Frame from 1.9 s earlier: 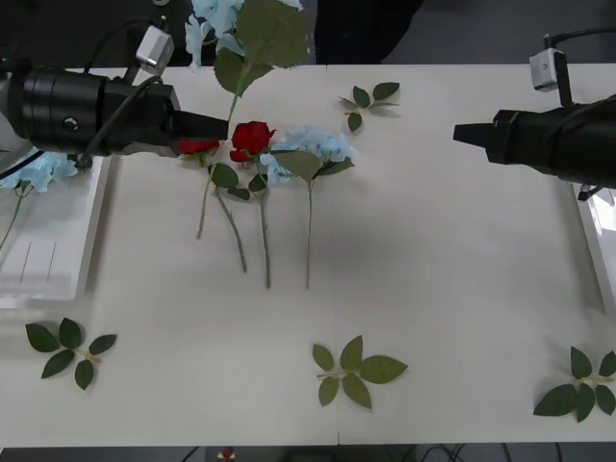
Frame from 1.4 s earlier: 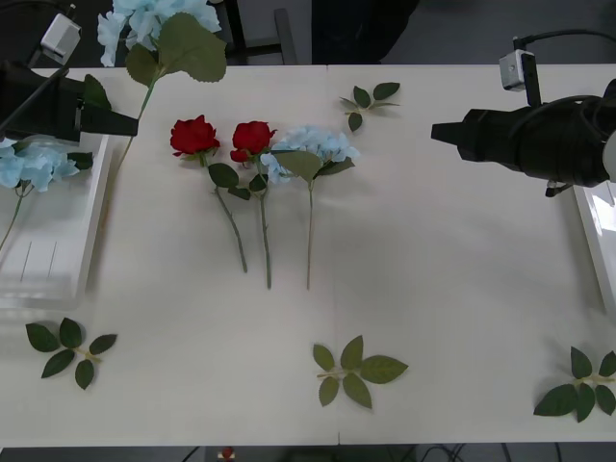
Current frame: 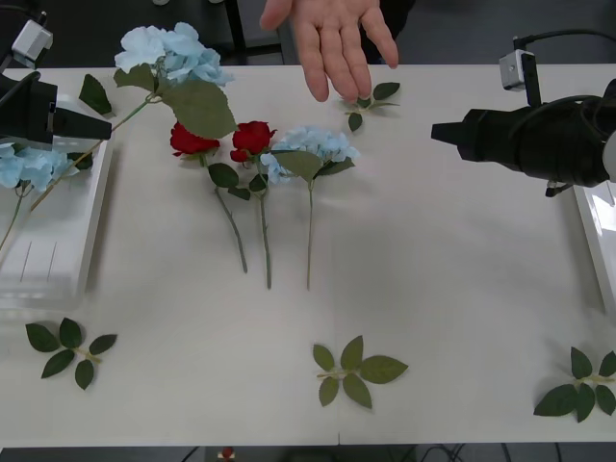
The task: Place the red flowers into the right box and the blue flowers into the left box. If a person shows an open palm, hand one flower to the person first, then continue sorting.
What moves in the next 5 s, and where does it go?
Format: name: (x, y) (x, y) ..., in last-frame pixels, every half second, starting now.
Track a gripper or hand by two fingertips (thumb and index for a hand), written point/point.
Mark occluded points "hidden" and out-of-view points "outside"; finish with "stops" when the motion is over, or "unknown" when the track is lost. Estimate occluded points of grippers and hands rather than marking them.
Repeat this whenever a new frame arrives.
blue hydrangea flower: (149, 102) (165, 95) (190, 79) (232, 41) (286, 67) (295, 117) (296, 140) hidden hidden hidden hidden
human hand: (266, 26)/(321, 98) (277, 10)/(327, 69) (284, 0)/(331, 49) outside (253, 37)/(275, 66) (266, 37)/(284, 55) (283, 61)/(298, 72) outside outside outside outside
robot's left gripper: (109, 131)/(109, 131) (109, 131)/(109, 131) (155, 101)/(155, 101) (176, 60)/(176, 60) (237, 58)/(237, 58) (239, 48)/(238, 48) (241, 53)/(240, 53) (179, 158)/(175, 158) (136, 181)/(115, 187) (168, 186)/(121, 198) (213, 191)/(168, 210)

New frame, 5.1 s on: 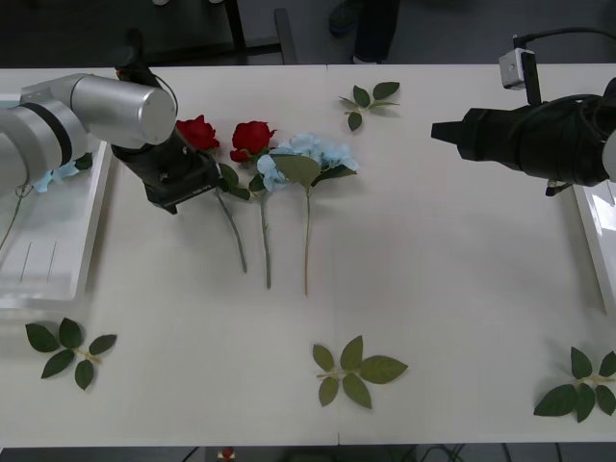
red rose: (209, 183) (209, 183) (209, 183) (207, 185) (188, 184) (168, 183) (174, 132) (198, 87) (240, 83) (282, 80) (323, 77)
robot's left gripper: (223, 189)/(179, 208) (229, 192)/(184, 205) (229, 191)/(183, 199) (215, 191)/(199, 193) (208, 192)/(207, 192) (173, 195)/(172, 195) (175, 125)/(175, 125) (195, 91)/(195, 90) (260, 82)/(260, 82) (326, 82)/(326, 82) (331, 75)/(331, 75)
robot's right gripper: (434, 128)/(462, 129) (434, 128)/(462, 129) (434, 128)/(462, 129) (434, 128)/(462, 129) (434, 128)/(462, 129) (433, 128)/(461, 129) (434, 126)/(453, 135) (482, 113)/(471, 136) (398, 142)/(395, 156) (349, 150)/(350, 149) (326, 151)/(334, 148)

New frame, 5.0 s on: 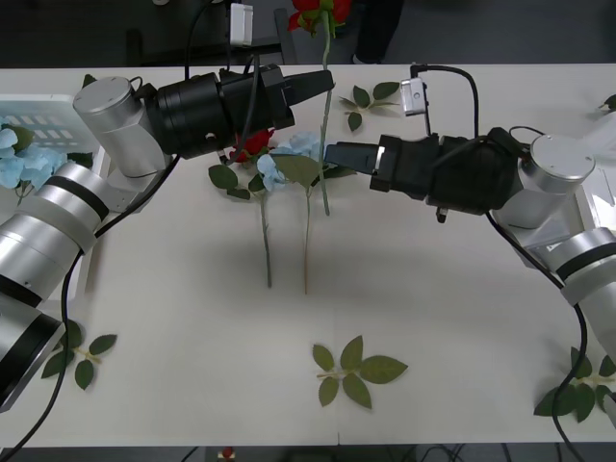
red rose: (323, 77) (340, 77) (356, 77) (431, 77) (544, 77) (614, 89) hidden (608, 189) stops
robot's left gripper: (331, 75)/(331, 75) (332, 76)/(332, 76) (334, 77)/(330, 75) (338, 80)/(326, 73) (237, 141)/(224, 124) (175, 175)/(149, 169) (162, 183)/(113, 197) (216, 189)/(165, 208) (262, 197)/(217, 219) (273, 203)/(229, 223) (271, 200)/(233, 213)
robot's right gripper: (326, 151)/(334, 148) (305, 137)/(306, 137) (311, 137)/(312, 137) (439, 133)/(439, 133) (591, 157)/(591, 157) outside outside outside outside (599, 132)/outside (491, 131)/(496, 135)

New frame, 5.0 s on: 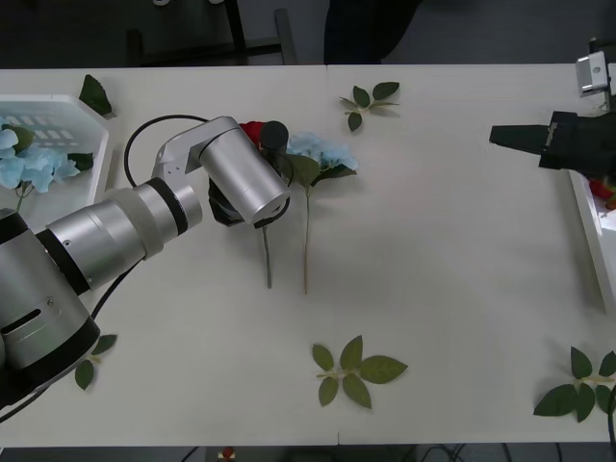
red rose with leaves: (251, 193) (243, 195) (207, 193) (165, 168) (172, 114) (183, 80) (201, 77) (266, 86) (310, 91) (325, 91) (331, 91)
robot's left gripper: (271, 200)/(233, 213) (252, 207)/(251, 208) (219, 208)/(219, 208) (141, 193)/(141, 193) (162, 136)/(162, 136) (183, 106)/(183, 106) (202, 99)/(202, 99) (292, 106)/(292, 106) (327, 121)/(327, 121) (345, 120)/(344, 120) (344, 119)/(344, 119)
robot's right gripper: (491, 131)/(496, 135) (421, 136)/(430, 126) (432, 129)/(440, 120) (432, 129)/(440, 120) (432, 129)/(440, 120) (432, 129)/(440, 120) (432, 129)/(440, 120) (410, 142)/(408, 135) (367, 179)/(369, 173) (322, 187)/(331, 180) (301, 191)/(303, 190)

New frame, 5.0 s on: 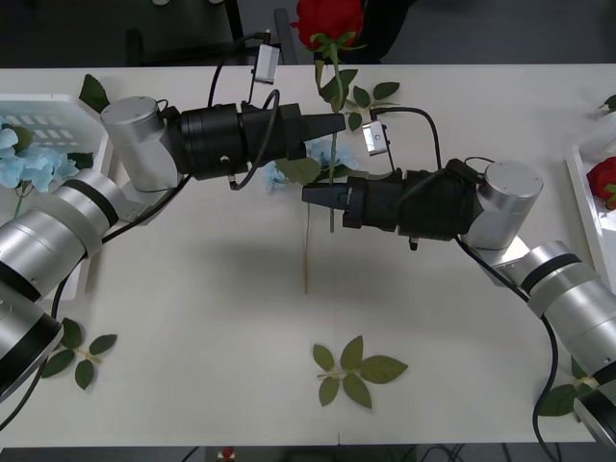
red rose with leaves: (331, 91) (332, 91) (363, 82) (398, 64) (431, 25) hidden hidden hidden hidden hidden hidden
human hand: outside (253, 3)/(299, 84) (250, 0)/(295, 71) (252, 0)/(297, 69) outside outside outside outside outside outside outside
robot's left gripper: (344, 119)/(344, 119) (344, 117)/(344, 117) (347, 118)/(340, 117) (350, 117)/(336, 117) (350, 116)/(336, 116) (350, 116)/(336, 116) (350, 116)/(336, 116) (350, 116)/(336, 116) (350, 116)/(337, 117) (311, 152)/(298, 149) (251, 177)/(227, 177)
robot's right gripper: (301, 191)/(303, 190) (302, 188)/(302, 188) (328, 176)/(328, 176) (385, 162)/(385, 162) (437, 89)/(438, 88) (354, 10)/(355, 9) outside (340, 2)/outside (362, 49)/(398, 27) (446, 136)/(473, 118) (441, 178)/(460, 155)

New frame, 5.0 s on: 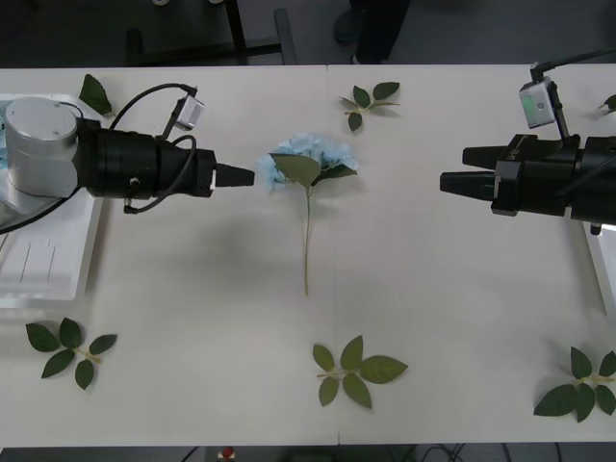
blue hydrangea flower: (308, 194) (308, 194) (308, 194) (308, 194) (308, 194) (308, 194) (309, 194) (309, 194) (309, 194) (305, 193) (287, 195)
robot's left gripper: (251, 177)/(227, 177) (233, 174)/(191, 185) (248, 170)/(199, 188) (280, 174)/(232, 201) (305, 194)/(260, 217) (303, 210)/(257, 227) (318, 206)/(271, 226) (342, 218)/(296, 236) (342, 215)/(297, 226) (309, 207)/(304, 208) (303, 207)/(302, 207)
robot's right gripper: (441, 178)/(460, 155) (435, 162)/(453, 134) (421, 178)/(435, 146) stops

